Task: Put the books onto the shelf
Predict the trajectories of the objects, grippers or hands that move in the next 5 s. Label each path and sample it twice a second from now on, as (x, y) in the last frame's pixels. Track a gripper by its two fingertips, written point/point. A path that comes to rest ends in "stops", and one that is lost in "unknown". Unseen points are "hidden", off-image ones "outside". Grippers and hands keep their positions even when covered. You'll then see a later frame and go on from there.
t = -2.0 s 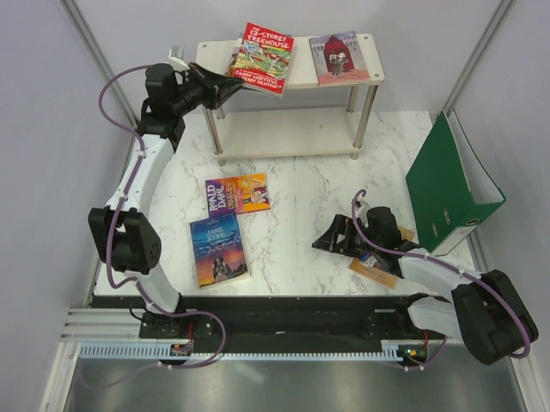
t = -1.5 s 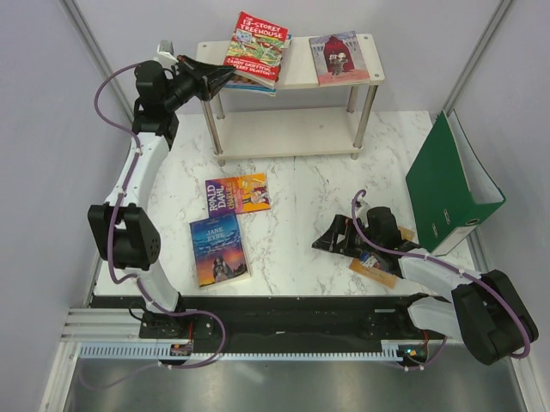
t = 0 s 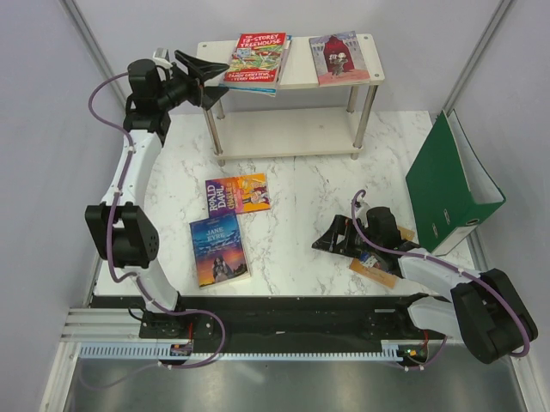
orange Othello book: (382, 253) (382, 253) (382, 253) (382, 253) (382, 253) (382, 253) (382, 253) (382, 253) (380, 252) (366, 244) (352, 236)
green ring binder: (452, 184) (452, 184) (452, 184) (452, 184) (452, 184) (452, 184) (452, 184) (454, 182) (470, 177) (470, 183) (460, 188)
robot's left gripper: (227, 88)/(227, 67) (255, 85)/(255, 85) (255, 101)/(255, 101) (260, 98)/(260, 98) (273, 98)/(273, 98) (258, 157)/(271, 156) (300, 236)/(321, 241) (333, 234)/(354, 239) (334, 235)/(355, 240) (328, 232)/(349, 237) (304, 235)/(325, 234)
robot's right gripper: (313, 245)/(331, 249) (313, 245)/(331, 249) (313, 245)/(331, 249) (313, 245)/(331, 250) (313, 245)/(330, 249) (313, 244)/(331, 248) (357, 217)/(384, 229) (386, 249)/(412, 269) (395, 252)/(415, 272) (378, 242)/(396, 260) (356, 232)/(376, 246)

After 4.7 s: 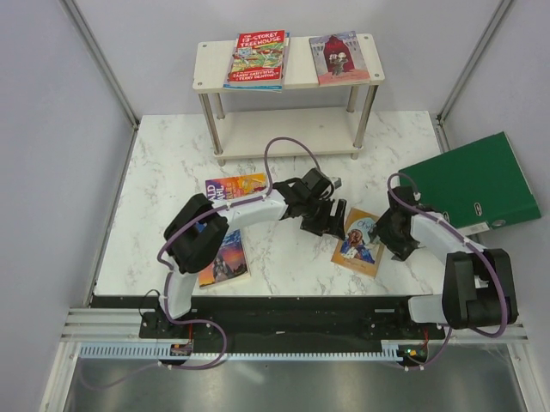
orange Othello book: (361, 242) (349, 234) (336, 226) (326, 220) (321, 219) (311, 206) (299, 181) (296, 177) (293, 168) (286, 80) (265, 45)
green ring binder: (469, 185) (456, 189) (443, 193) (435, 195) stops
robot's left gripper: (322, 234)/(343, 238) (306, 235)/(326, 235) (308, 238)/(326, 237) (306, 240)/(325, 238) (298, 238)/(317, 234) (275, 221)/(295, 218) (268, 215)/(285, 213) (282, 205)/(285, 205) (281, 204)/(281, 204) (270, 119)/(270, 119) (252, 70)/(252, 70)
robot's right gripper: (372, 241)/(392, 257) (346, 228)/(366, 241) (334, 222)/(354, 234) (328, 207)/(344, 216) (329, 219)/(330, 220) (323, 208)/(323, 208) (310, 182)/(310, 182) (308, 179)/(308, 179) (308, 179)/(312, 183) (315, 197)/(324, 200) (317, 222)/(328, 225)

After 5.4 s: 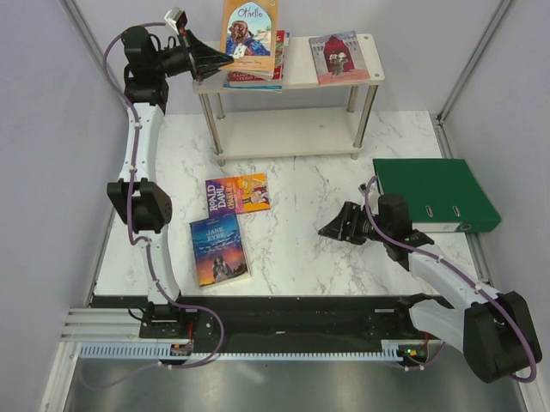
orange Othello book: (249, 34) (253, 35) (260, 56) (260, 60) (259, 64) (259, 66) (259, 66) (259, 66) (259, 65) stops
robot's left gripper: (234, 60)/(234, 60) (236, 60)/(236, 59) (244, 68)/(244, 63) (243, 80)/(242, 57) (242, 92)/(243, 68) (237, 103)/(243, 82) (233, 112)/(236, 110) (231, 106)/(231, 106) (237, 103)/(237, 103) (238, 97)/(238, 97) (240, 102)/(240, 102)
robot's right gripper: (319, 232)/(332, 234) (320, 237)/(334, 240) (321, 238)/(334, 242) (321, 239)/(335, 243) (321, 240)/(335, 243) (322, 241)/(336, 244) (322, 243)/(336, 246) stops

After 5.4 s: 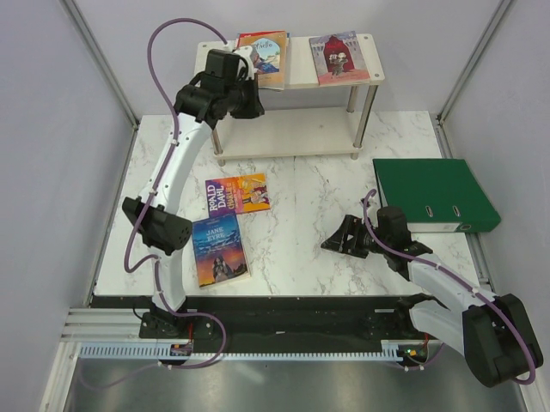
blue Jane Eyre book: (219, 250) (219, 250) (219, 250) (219, 250) (219, 250) (219, 250) (219, 250) (219, 250) (218, 249) (217, 247) (244, 239)
robot's left gripper: (262, 111)/(262, 111) (267, 98)/(267, 98) (264, 92)/(264, 92) (270, 117)/(270, 117) (226, 206)/(252, 202) (192, 250)/(214, 234) (197, 268)/(216, 250) (197, 268)/(216, 249) (197, 267)/(217, 248) (196, 265)/(217, 248) (200, 226)/(220, 215)
robot's right gripper: (322, 245)/(336, 249) (322, 245)/(336, 249) (322, 246)/(336, 249) (321, 246)/(336, 250) (296, 240)/(314, 242) (240, 252)/(258, 253) (227, 247)/(244, 250) (228, 247)/(241, 250) (219, 252)/(235, 249) (230, 250)/(233, 250) (257, 241)/(261, 240)

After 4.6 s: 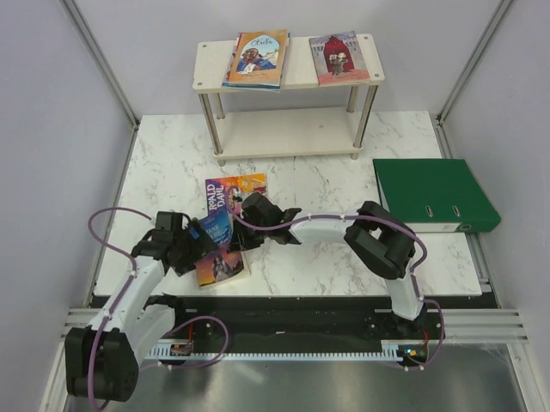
blue Jane Eyre book: (217, 247) (247, 238) (246, 226) (249, 210) (248, 200) (258, 190) (271, 176) (283, 161) (300, 137) (311, 128) (318, 131)
robot's left gripper: (196, 264)/(217, 246) (201, 226)/(220, 215) (213, 228)/(230, 220) (221, 235)/(234, 228) (231, 233)/(238, 227) (249, 231)/(252, 229) (257, 220)/(261, 218) (272, 183)/(275, 181) (287, 153)/(289, 150) (299, 144)/(300, 141) (301, 150)/(303, 146)
robot's right gripper: (231, 250)/(234, 250) (258, 239)/(261, 238) (260, 228)/(263, 228) (264, 209)/(267, 209) (259, 204)/(262, 204) (265, 200)/(267, 200) (276, 195)/(291, 194) (312, 191)/(335, 190) (326, 213)/(351, 215) (332, 229)/(355, 234) (329, 233)/(352, 238)

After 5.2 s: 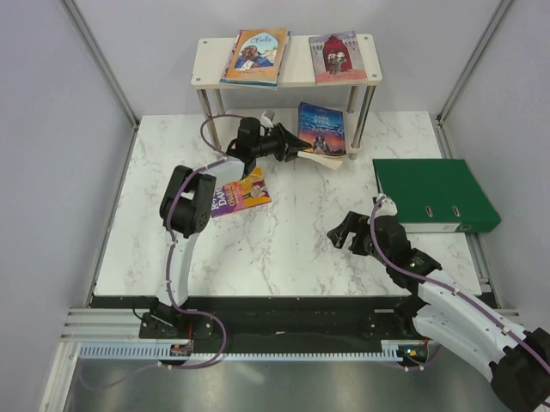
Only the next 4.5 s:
purple and orange Roald Dahl book: (237, 191) (237, 191) (237, 191) (237, 191) (237, 191) (237, 191) (235, 191) (226, 192) stops
robot's left gripper: (308, 149)/(310, 145) (315, 136)/(318, 132) (314, 140)/(317, 132) (306, 145)/(314, 129) (287, 162)/(300, 147) (226, 202)/(244, 185) (207, 221)/(226, 203) (206, 223)/(225, 206) (202, 215)/(216, 201) (201, 213)/(215, 200)
robot's right gripper: (329, 233)/(352, 238) (328, 234)/(351, 239) (328, 235)/(351, 239) (328, 235)/(351, 239) (326, 235)/(349, 239) (294, 224)/(315, 227) (264, 191)/(282, 196) (239, 220)/(251, 220) (255, 216)/(268, 216) (249, 199)/(264, 199)

